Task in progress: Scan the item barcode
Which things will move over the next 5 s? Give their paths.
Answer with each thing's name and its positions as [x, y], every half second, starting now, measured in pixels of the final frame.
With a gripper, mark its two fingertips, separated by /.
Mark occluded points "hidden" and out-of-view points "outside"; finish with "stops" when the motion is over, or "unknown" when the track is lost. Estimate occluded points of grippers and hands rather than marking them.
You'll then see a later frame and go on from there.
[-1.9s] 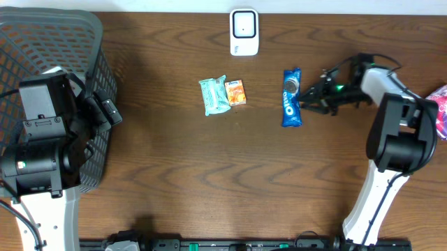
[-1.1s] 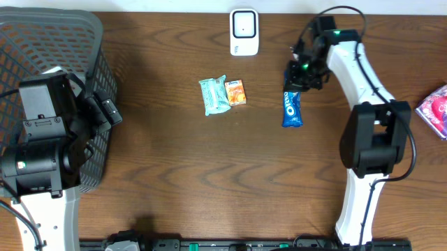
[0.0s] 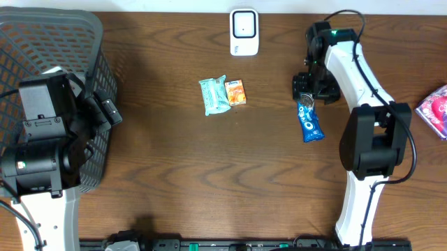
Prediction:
blue Oreo pack: [307, 114] [301, 109] [296, 105] [293, 103] [291, 102] [293, 103] [293, 103] [276, 69] [259, 35] [244, 40] [299, 36]
robot's right gripper: [297, 101]/[323, 102] [299, 105]/[306, 106] [285, 86]/[297, 89] [292, 104]/[304, 106] [290, 116]/[296, 117] [288, 92]/[309, 95] [283, 100]/[296, 103] [280, 86]/[280, 86] [257, 24]/[257, 24] [234, 38]/[234, 38] [294, 27]/[294, 27]

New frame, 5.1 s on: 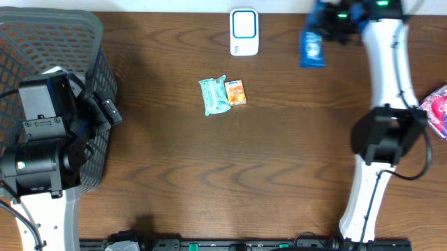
blue Oreo pack: [314, 35] [377, 67] [415, 86] stops
small orange packet: [235, 93] [235, 93] [235, 93] [235, 93] [235, 93] [235, 94] [239, 94] [253, 85] [252, 63] [244, 35] [242, 17]
robot's right gripper: [321, 30]/[321, 30] [396, 53]/[415, 61] [381, 57]/[407, 68] [289, 76]/[310, 84] [235, 89]/[251, 91] [235, 93]/[242, 95] [245, 94]/[245, 94] [261, 89]/[261, 89] [254, 64]/[254, 64] [244, 39]/[244, 39] [249, 16]/[249, 16]

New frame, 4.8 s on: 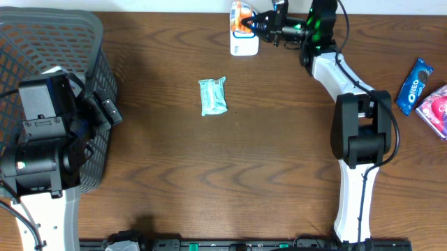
small orange packet: [242, 17] hidden hidden hidden hidden hidden hidden [393, 76] stops
teal packet: [213, 96] [213, 96] [213, 96] [213, 96] [213, 96] [213, 96] [213, 96] [213, 96] [213, 96] [212, 97] [221, 93]
robot's right gripper: [244, 22]/[244, 22] [274, 14]/[274, 14] [245, 12]/[245, 12] [253, 16]/[253, 16] [321, 22]/[321, 22] [403, 60]/[415, 61] [364, 62]/[399, 69] [269, 53]/[291, 60] [206, 80]/[225, 84] [214, 87]/[232, 90] [211, 95]/[211, 95]

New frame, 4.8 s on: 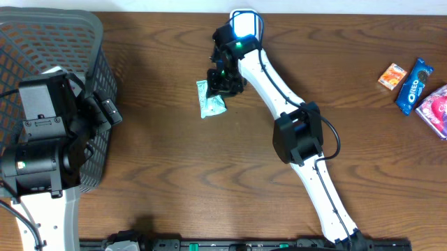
teal packet: [211, 98] [237, 87] [264, 75] [261, 88] hidden hidden [253, 95] [246, 95] [247, 75] [249, 50] [252, 26]
robot's right gripper: [209, 96]/[214, 96] [238, 87]/[238, 87] [271, 70]/[271, 70] [242, 100]/[255, 92] [218, 104]/[234, 95] [255, 82]/[272, 79] [259, 93]/[269, 94] [252, 95]/[252, 95] [231, 73]/[231, 73] [240, 30]/[240, 30] [256, 21]/[256, 21]

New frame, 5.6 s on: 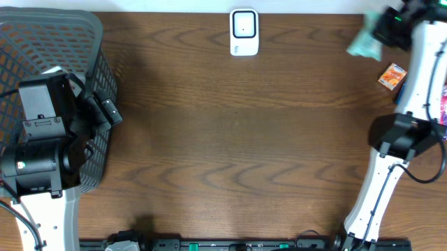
teal packet: [368, 36] [408, 85] [406, 85] stops
robot's right gripper: [376, 34]/[376, 34] [414, 65]/[446, 83] [419, 37]/outside [365, 99]/[407, 114] [354, 135]/[396, 147] [351, 136]/[394, 146] [331, 150]/[376, 140] [323, 144]/[367, 131] [326, 137]/[368, 134] [330, 139]/[369, 141] [323, 141]/[362, 141]

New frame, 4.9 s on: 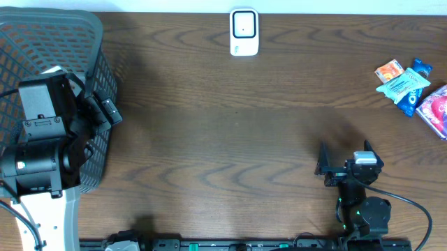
grey plastic basket: [47, 100] [47, 100] [47, 100] [47, 100] [47, 100] [47, 100] [55, 99] [62, 99] [69, 99] stops
robot's left gripper: [65, 120]/[106, 101] [65, 120]/[106, 101] [65, 120]/[106, 101] [65, 120]/[106, 101] [65, 120]/[106, 101] [65, 120]/[106, 101] [78, 132]/[119, 117] [87, 143]/[132, 139] [75, 128]/[124, 125] [115, 131]/[158, 139] [129, 140]/[166, 145]

